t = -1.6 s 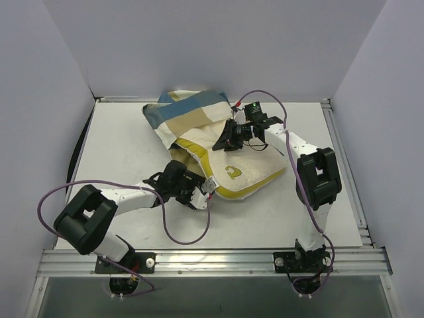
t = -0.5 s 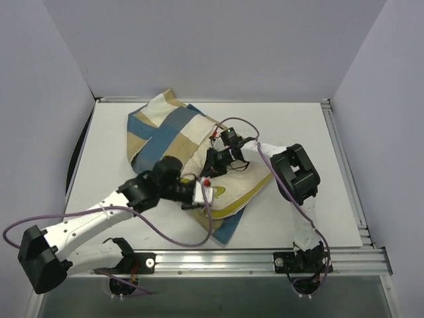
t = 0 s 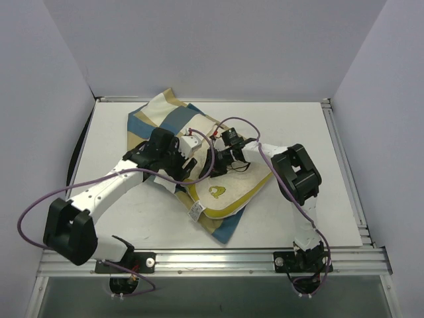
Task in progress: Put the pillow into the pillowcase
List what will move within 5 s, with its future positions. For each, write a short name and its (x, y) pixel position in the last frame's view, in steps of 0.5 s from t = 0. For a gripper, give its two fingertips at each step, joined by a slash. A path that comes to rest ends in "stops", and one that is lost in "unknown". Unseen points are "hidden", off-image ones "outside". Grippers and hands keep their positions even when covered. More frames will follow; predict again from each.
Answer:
white pillow with yellow trim: (211, 170) (212, 170) (214, 172) (218, 172) (219, 172) (216, 172) (213, 175) (193, 186) (183, 191) (182, 190) (179, 189)
blue, tan and white checked pillowcase: (182, 149) (183, 152) (183, 153) (182, 154) (182, 155) (183, 152) (191, 154) (181, 153) (174, 152) stops
robot's left gripper: (179, 163)/(189, 175) (184, 165)/(184, 165) (207, 172)/(207, 172) (187, 170)/(193, 178) (206, 139)/(214, 147) (219, 138)/(219, 138) (241, 148)/(241, 148) (221, 156)/(225, 162) (224, 166)/(228, 185) (217, 187)/(217, 187) (214, 184)/(214, 184)
robot's right gripper: (201, 178)/(203, 179) (201, 179)/(203, 179) (203, 178)/(204, 179) (226, 157)/(238, 161) (248, 156)/(260, 157) (249, 157)/(251, 157) (242, 157)/(244, 157) (221, 184)/(230, 186) (243, 167)/(257, 172) (239, 183)/(256, 184) (233, 193)/(234, 194)

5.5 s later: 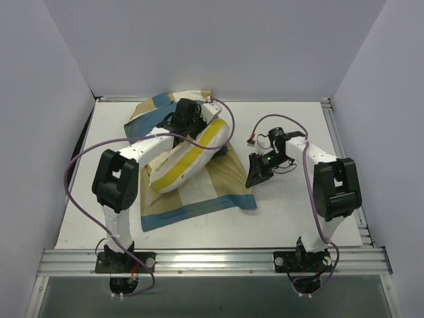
white pillow with yellow trim: (182, 154) (190, 161) (199, 165) (202, 166) (201, 164) (225, 153) (227, 152) (223, 150) (221, 150) (188, 187) (196, 189)
blue, tan and white checked pillowcase: (185, 161) (188, 158) (189, 154) (189, 152) (189, 151) (198, 143) (200, 142) (189, 138) (187, 139) (146, 196) (154, 198)
robot's left gripper: (201, 128)/(201, 128) (212, 143)/(215, 148) (192, 126)/(205, 137) (149, 110)/(162, 116) (161, 109)/(166, 111) (121, 112)/(122, 112) (178, 139)/(188, 150) (204, 192)/(206, 206) (229, 202)/(227, 209) (241, 223)/(241, 223) (225, 174)/(229, 190)
robot's right gripper: (247, 187)/(248, 187) (254, 186)/(255, 186) (275, 152)/(290, 157) (258, 171)/(271, 182) (250, 177)/(253, 180) (276, 150)/(278, 151) (270, 161)/(283, 172) (264, 171)/(266, 174) (262, 171)/(263, 172) (233, 184)/(234, 186) (234, 189)/(236, 190)

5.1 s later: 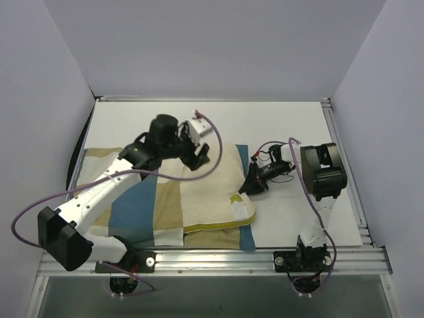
white pillow with yellow trim: (197, 188) (197, 188) (200, 178) (206, 156) (206, 151) (206, 149) (206, 147) (202, 151) (200, 149) (199, 141) (200, 143)
blue, tan and white checked pillowcase: (156, 197) (154, 197) (161, 181) (173, 153) (169, 151) (169, 147) (165, 139) (161, 150) stops
robot's left gripper: (201, 148)/(211, 162) (179, 162)/(189, 167) (212, 157)/(212, 157) (217, 131)/(226, 135) (188, 152)/(197, 158) (196, 164)/(196, 164) (228, 152)/(228, 152) (204, 163)/(215, 175) (216, 175)/(218, 192) (226, 152)/(226, 152) (222, 164)/(222, 164)
robot's right gripper: (239, 193)/(241, 196) (242, 165)/(253, 171) (232, 176)/(234, 178) (248, 138)/(257, 150) (242, 163)/(254, 174) (241, 168)/(243, 170) (229, 152)/(230, 154) (231, 167)/(233, 169) (237, 164)/(244, 174) (237, 183)/(249, 193) (242, 179)/(243, 180)

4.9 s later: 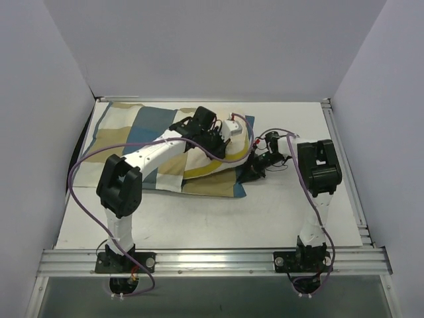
white pillow with yellow trim: (199, 142) (207, 146) (205, 147) (203, 157) (204, 159) (206, 158) (199, 149) (208, 163) (209, 164) stops
blue, tan and white checked pillowcase: (162, 148) (168, 150) (168, 149) (168, 157) (168, 157) (169, 157) (177, 158) (177, 160) stops
robot's left gripper: (225, 157)/(225, 157) (211, 168)/(211, 168) (206, 174)/(206, 174) (211, 166)/(213, 181) (212, 132)/(223, 143) (223, 138)/(232, 148) (208, 140)/(208, 140) (214, 143)/(220, 151) (195, 136)/(202, 142) (206, 135)/(214, 143) (206, 139)/(210, 143)
robot's right gripper: (239, 181)/(240, 182) (254, 177)/(255, 178) (257, 181)/(258, 183) (262, 174)/(268, 180) (255, 153)/(265, 160) (249, 158)/(250, 159) (268, 162)/(269, 163) (266, 165)/(267, 166) (261, 168)/(262, 169) stops

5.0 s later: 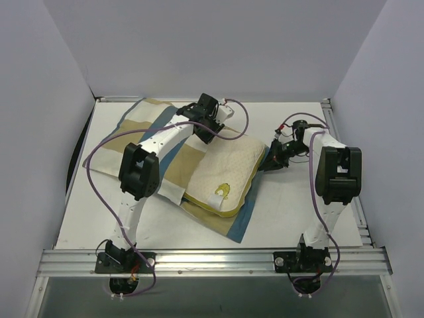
white pillow with yellow trim: (210, 166) (210, 166) (210, 167) (209, 167) (209, 167) (230, 154) (259, 135) (289, 114) (261, 156) (226, 176) (223, 178)
blue, tan and white checked pillowcase: (176, 162) (176, 162) (176, 162) (175, 162) (175, 162) (202, 157) (240, 149) (286, 140) (292, 166) (266, 185) (263, 188)
robot's left gripper: (206, 138)/(211, 142) (207, 140)/(213, 146) (209, 142)/(214, 147) (206, 142)/(210, 146) (211, 144)/(215, 149) (217, 145)/(217, 145) (245, 129)/(253, 140) (201, 86)/(214, 94) (181, 117)/(193, 119) (156, 141)/(170, 139) (173, 150)/(186, 149)
robot's right gripper: (260, 170)/(261, 170) (260, 170)/(261, 171) (260, 171)/(261, 172) (258, 171)/(259, 172) (258, 172)/(259, 172) (255, 171)/(256, 172) (275, 136)/(275, 137) (341, 67)/(341, 68) (244, 75)/(245, 75) (186, 145)/(188, 145) (256, 164)/(272, 163)

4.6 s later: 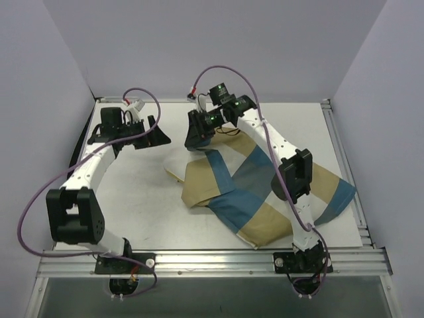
white pillow with yellow trim: (222, 178) (223, 178) (223, 178) (224, 178) (224, 170) (224, 163) (226, 160) (230, 161) (231, 163) (229, 169) (229, 166)
blue, tan and white checked pillowcase: (262, 187) (263, 188) (263, 189) (263, 187) (258, 176) (254, 165) (255, 160) (257, 159) (263, 156) (260, 170) (258, 161)
robot's left gripper: (157, 142)/(170, 140) (177, 149)/(189, 149) (186, 165)/(186, 165) (179, 167)/(186, 166) (190, 172)/(190, 172) (189, 172)/(189, 172) (184, 174)/(189, 172) (192, 175)/(192, 175) (193, 175)/(193, 175) (174, 171)/(179, 169) (183, 166)/(189, 165)
robot's right gripper: (186, 145)/(190, 144) (262, 174)/(278, 173) (241, 148)/(242, 148) (254, 171)/(274, 164) (250, 163)/(251, 163) (202, 155)/(204, 153) (255, 154)/(269, 151) (243, 161)/(244, 161) (226, 164)/(227, 164) (241, 131)/(254, 129) (233, 141)/(236, 141)

